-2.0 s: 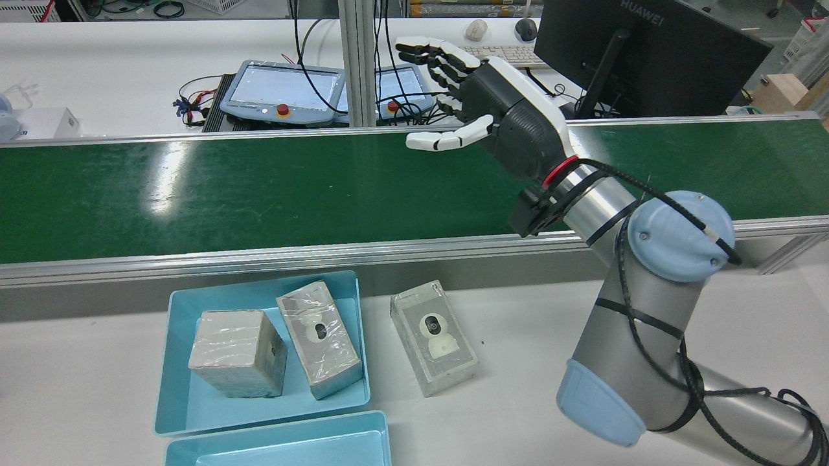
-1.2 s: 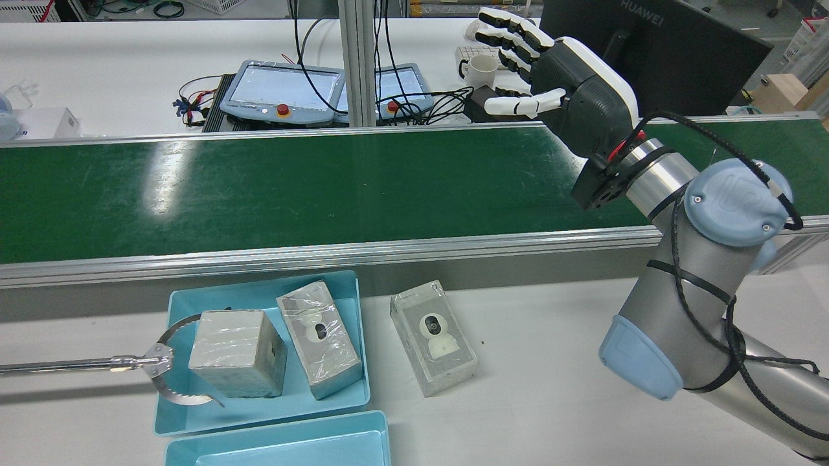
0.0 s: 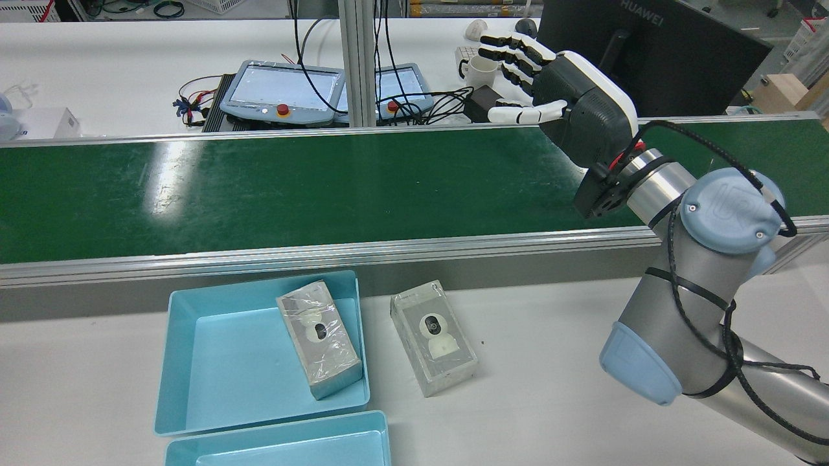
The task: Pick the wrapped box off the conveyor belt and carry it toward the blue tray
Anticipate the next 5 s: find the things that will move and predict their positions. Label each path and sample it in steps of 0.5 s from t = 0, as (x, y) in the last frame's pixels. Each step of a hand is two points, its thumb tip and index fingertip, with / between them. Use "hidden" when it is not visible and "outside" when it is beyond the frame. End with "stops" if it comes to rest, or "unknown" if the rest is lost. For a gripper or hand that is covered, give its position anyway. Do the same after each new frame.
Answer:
large plastic-wrapped box: hidden hidden hidden (0, 163) (6, 162) (18, 160) (32, 159) (51, 157) (70, 156) (92, 154) (117, 153)
white wrapped camera box: hidden hidden hidden hidden hidden hidden hidden (539, 465) (228, 444) hidden hidden
metal reacher claw tool: hidden hidden hidden (18, 414) (17, 426) (16, 446) (62, 461) (205, 465) (83, 439) hidden hidden
black and white robot hand: (490, 115)/(481, 38) (488, 116)/(478, 46) (486, 118)/(477, 50) (485, 120)/(475, 54) (484, 121)/(474, 57) stops

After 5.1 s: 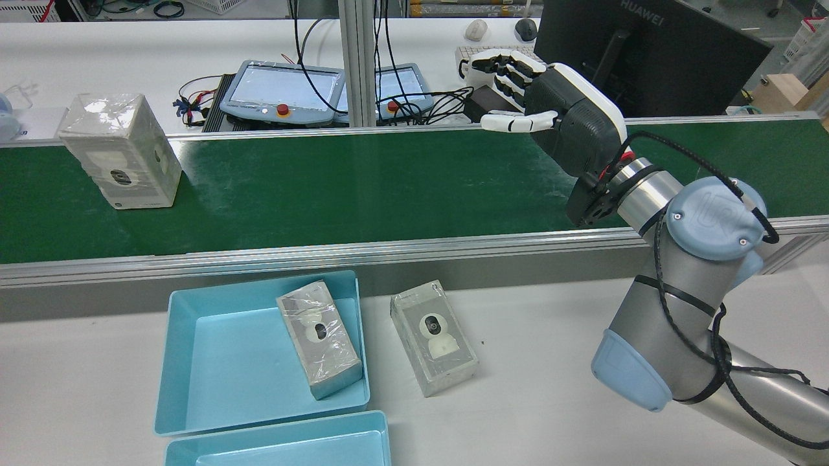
large plastic-wrapped box: (120, 153) (147, 151) (173, 150) (198, 149) (225, 148) (251, 146) (276, 146) (301, 144) (326, 143) (350, 142) (375, 141)
black and white robot hand: (482, 123)/(471, 61) (482, 120)/(471, 61) (482, 120)/(471, 61) (481, 120)/(470, 58) (493, 131)/(485, 50) (486, 117)/(483, 53) (477, 115)/(474, 53) (473, 117)/(470, 56) (472, 119)/(468, 59) (470, 121)/(466, 62) (466, 126)/(462, 65)

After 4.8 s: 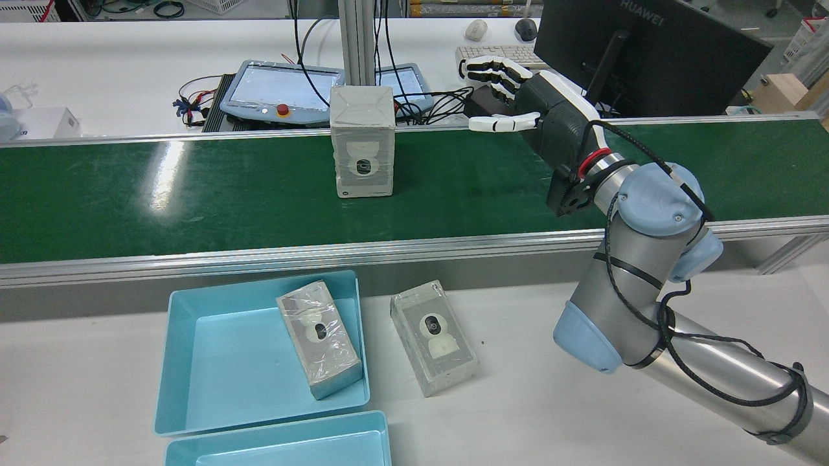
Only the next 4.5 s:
large plastic-wrapped box: (363, 141) (387, 140) (414, 140) (438, 139) (458, 137) (423, 145) (386, 153) (323, 183) (256, 269) (242, 282)
black and white robot hand: (470, 124)/(465, 63) (461, 127)/(458, 66) (454, 129)/(451, 69) (450, 137)/(447, 79) (451, 135)/(453, 83) (427, 129)/(423, 84) (403, 124)/(390, 85) (345, 149)/(331, 107) (249, 268)/(245, 195) (233, 315)/(215, 226)

